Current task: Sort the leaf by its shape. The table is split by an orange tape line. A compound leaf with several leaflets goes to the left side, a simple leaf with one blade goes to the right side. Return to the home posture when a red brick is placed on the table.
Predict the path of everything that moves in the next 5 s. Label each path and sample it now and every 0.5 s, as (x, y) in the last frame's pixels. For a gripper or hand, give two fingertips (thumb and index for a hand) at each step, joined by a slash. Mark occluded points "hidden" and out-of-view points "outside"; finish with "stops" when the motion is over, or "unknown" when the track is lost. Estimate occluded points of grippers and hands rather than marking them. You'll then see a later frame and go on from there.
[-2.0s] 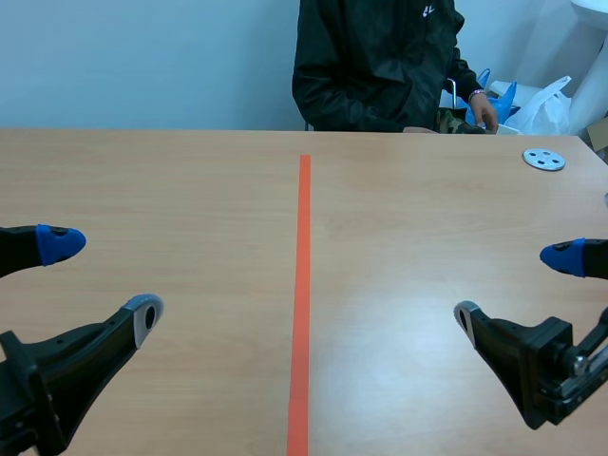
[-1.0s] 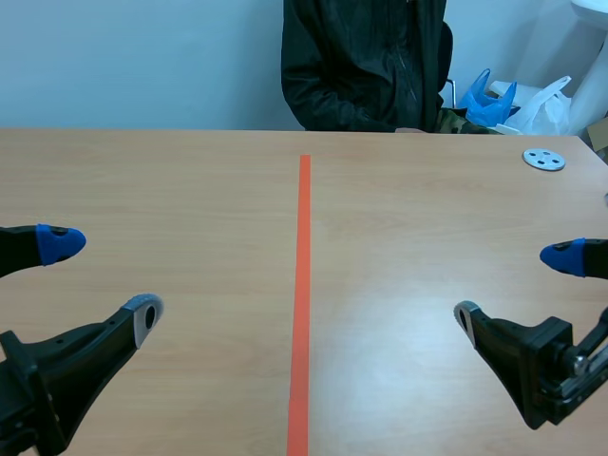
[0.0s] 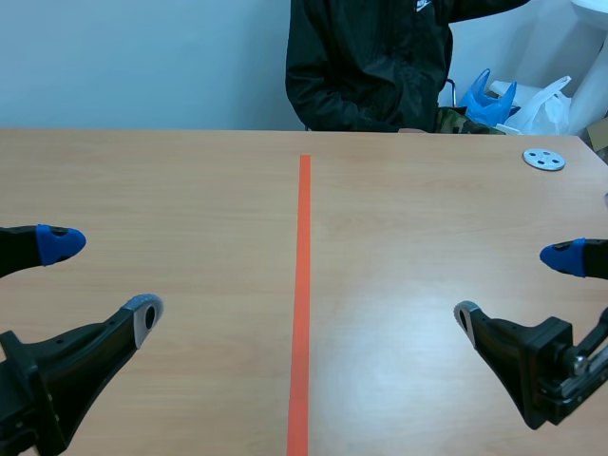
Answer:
white card with grass stalk: hidden hidden hidden hidden hidden (508, 55) (449, 51) (402, 75) (354, 100) (291, 253) (306, 305)
hand on the left: (423, 132)/(430, 138) (423, 132)/(430, 138) (421, 131)/(430, 136) (424, 132)/(431, 138) (431, 127)/(438, 134) (451, 89)/(460, 98) (430, 69)/(444, 75) (384, 96)/(395, 109) (338, 123)/(346, 142) (309, 264)/(295, 285) (327, 273)/(306, 295)
hand on the right: outside outside (534, 28)/(548, 28) (522, 137)/(537, 139) (532, 114)/(545, 115) (522, 37)/(524, 46) (494, 41)/(488, 54) (496, 89)/(503, 96) (498, 138)/(517, 139) stops

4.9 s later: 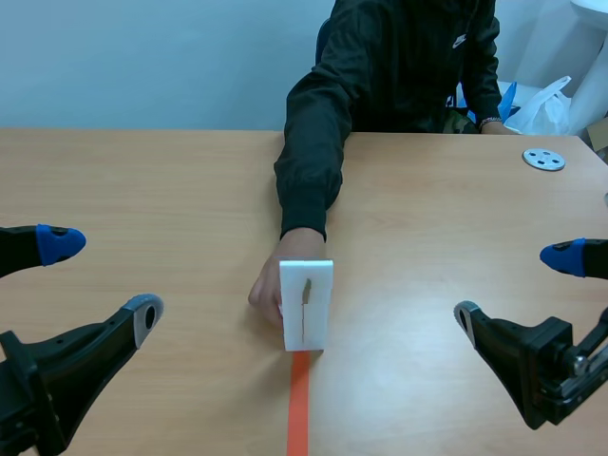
white card with grass stalk: (306, 305) (306, 305) (306, 305) (306, 305) (306, 305) (306, 305) (306, 305) (306, 305) (312, 313) (306, 273) (185, 186)
hand on the left: (312, 294)/(292, 316) (387, 186)/(361, 208) (447, 122)/(452, 132) (444, 130)/(449, 135) (443, 130)/(448, 135) (443, 130)/(448, 135) (448, 22)/(461, 22) (455, 0)/(472, 0) (435, 93)/(450, 104) (432, 118)/(445, 132) (433, 119)/(443, 132)
hand on the right: (499, 138)/(519, 139) (496, 138)/(514, 139) outside outside outside outside (462, 0)/(471, 0) (462, 0)/(476, 0) outside outside outside
robot's left gripper: (68, 245)/(136, 293) (68, 245)/(136, 293) (85, 246)/(151, 303) (137, 288)/(191, 342) (197, 293)/(242, 350) (250, 301)/(295, 355) (276, 287)/(319, 341) (294, 305)/(322, 344) (307, 321)/(307, 322) (305, 275)/(306, 276) (181, 194)/(181, 194)

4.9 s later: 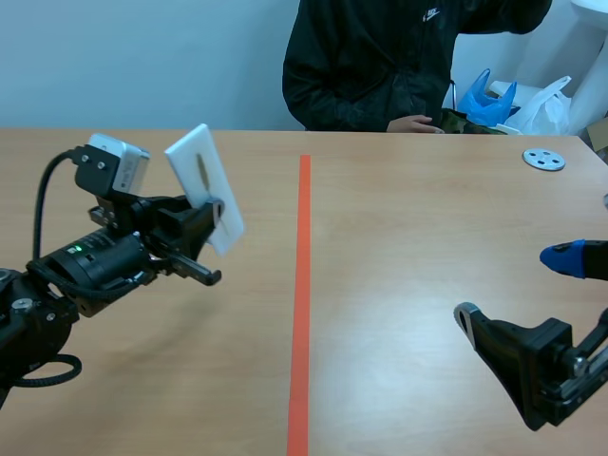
white card with grass stalk: (204, 189) (108, 172) (71, 197) (47, 214) (52, 219) (56, 224) stops
white card with ginkgo leaf: hidden hidden hidden hidden hidden (527, 98) (499, 60) (463, 36) (449, 34) stops
hand on the left: (432, 119)/(444, 132) (435, 123)/(443, 132) (436, 125)/(440, 133) (439, 128)/(440, 134) (440, 129)/(440, 135) (439, 129)/(439, 135) (447, 93)/(454, 100) (446, 53)/(459, 59) (438, 40)/(453, 45) stops
hand on the right: outside (475, 130)/(486, 133) (492, 130)/(504, 134) (504, 132)/(517, 136) outside (533, 91)/(552, 93) (508, 52)/(519, 59) (481, 24)/(478, 38) (470, 24)/(460, 37) (466, 25)/(453, 35) (467, 25)/(453, 35)
robot's left gripper: (205, 203)/(206, 203) (111, 188)/(112, 188) (66, 213)/(66, 213) (54, 226)/(54, 225) (57, 232)/(59, 232) (41, 232)/(70, 229) (6, 183)/(74, 184) (18, 128)/(94, 145) (103, 194)/(168, 231) (127, 271)/(190, 311) (129, 266)/(193, 305)

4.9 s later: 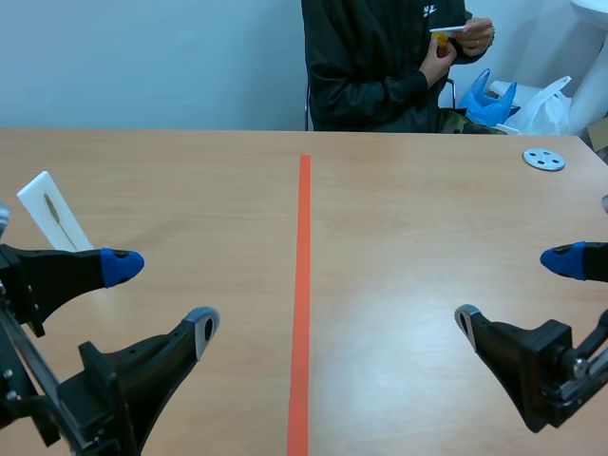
white card with ginkgo leaf: (447, 31) (449, 31) (430, 45) (396, 96) (320, 284) (305, 324) stops
hand on the left: (435, 38)/(450, 44) (436, 38)/(450, 44) (419, 49)/(428, 60) (391, 94)/(389, 111) (336, 267)/(302, 284) (418, 133)/(412, 155) (449, 95)/(452, 113) (455, 103)/(460, 116) (456, 114)/(460, 125) (456, 121)/(458, 130) (457, 122)/(459, 131)
hand on the right: (466, 25)/(453, 35) (469, 25)/(455, 37) (466, 55)/(458, 74) (463, 90)/(463, 113) (467, 113)/(471, 128) (464, 119)/(472, 132) (457, 110)/(460, 129) (453, 107)/(453, 129) (454, 119)/(457, 134) (456, 129)/(459, 138) (457, 131)/(461, 140)
robot's left gripper: (129, 267)/(193, 307) (129, 265)/(193, 304) (129, 259)/(193, 298) (129, 259)/(193, 298) (129, 259)/(193, 298) (129, 259)/(193, 298) (143, 254)/(203, 309) (142, 290)/(193, 338) (206, 301)/(246, 356) (242, 309)/(279, 362) (272, 310)/(301, 350)

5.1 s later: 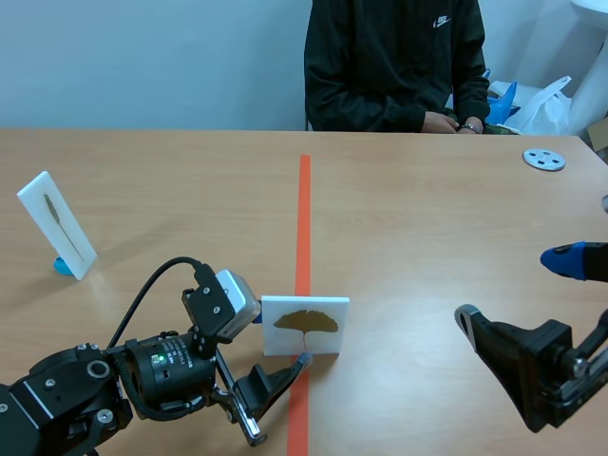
white card with ginkgo leaf: (305, 325) (304, 328) (288, 295) (215, 257) (96, 249) (54, 280) (43, 290) (34, 298) stops
white card with fern leaf: hidden hidden hidden hidden hidden hidden hidden hidden hidden (506, 99) (489, 72)
hand on the left: (457, 122)/(459, 131) (458, 122)/(459, 131) (457, 122)/(458, 131) (457, 122)/(457, 131) (459, 123)/(457, 132) (458, 124)/(459, 132) (453, 129)/(459, 133) (448, 132)/(460, 134) (447, 132)/(459, 134) (447, 132)/(458, 135) (449, 96)/(460, 100)
hand on the right: (458, 132)/(462, 141) (458, 132)/(462, 141) (458, 133)/(462, 141) (460, 134)/(464, 142) (461, 136)/(465, 144) (466, 135)/(471, 143) (480, 130)/(486, 139) (491, 122)/(499, 132) (495, 105)/(503, 115) (499, 89)/(507, 98) (492, 59)/(494, 68)
robot's left gripper: (274, 314)/(298, 347) (283, 326)/(289, 334) (297, 322)/(297, 322) (192, 266)/(192, 267) (75, 257)/(76, 257) (44, 284)/(44, 284) (29, 305)/(30, 305) (20, 312)/(30, 310) (5, 276)/(35, 272) outside (50, 194)/(117, 238)

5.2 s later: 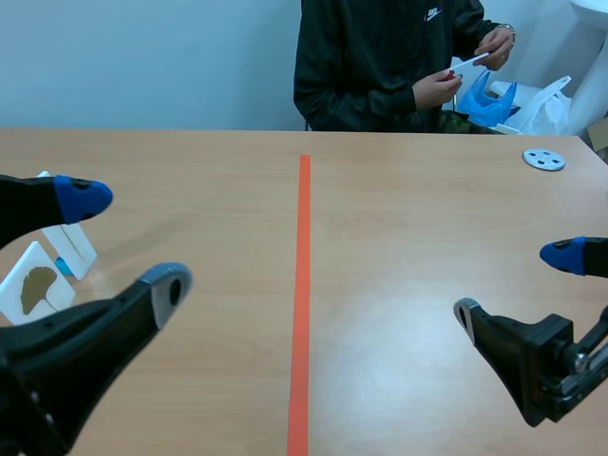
white card with fern leaf: (467, 64) (444, 60) (326, 107) (293, 247) (297, 285) (304, 292) (306, 294) (306, 294) (306, 294) (305, 295) (303, 298)
hand on the left: (451, 71)/(462, 77) (425, 70)/(437, 69) (317, 119)/(323, 136) (307, 242)/(285, 262) (364, 204)/(346, 220) (433, 121)/(427, 132) (445, 116)/(445, 124) (443, 131)/(448, 136) stops
hand on the right: (478, 52)/(475, 64) (472, 54)/(472, 75) (470, 120)/(482, 127) (469, 135)/(485, 138) (467, 134)/(482, 139) (463, 133)/(477, 139) (464, 136)/(477, 141) (466, 139)/(478, 144) (469, 140)/(479, 146) outside outside
robot's left gripper: (99, 204)/(167, 264) (117, 249)/(195, 285) (115, 265)/(189, 299) (115, 266)/(189, 299) (115, 267)/(189, 301) (122, 272)/(194, 309) (121, 270)/(194, 306) stops
robot's right gripper: (451, 318)/(527, 263) (451, 318)/(527, 263) (451, 318)/(527, 263) (451, 318)/(527, 263) (451, 318)/(527, 263) (451, 312)/(527, 256) (428, 291)/(501, 237) (360, 319)/(418, 267) (287, 327)/(340, 273) (263, 328)/(306, 281) (279, 312)/(296, 294)

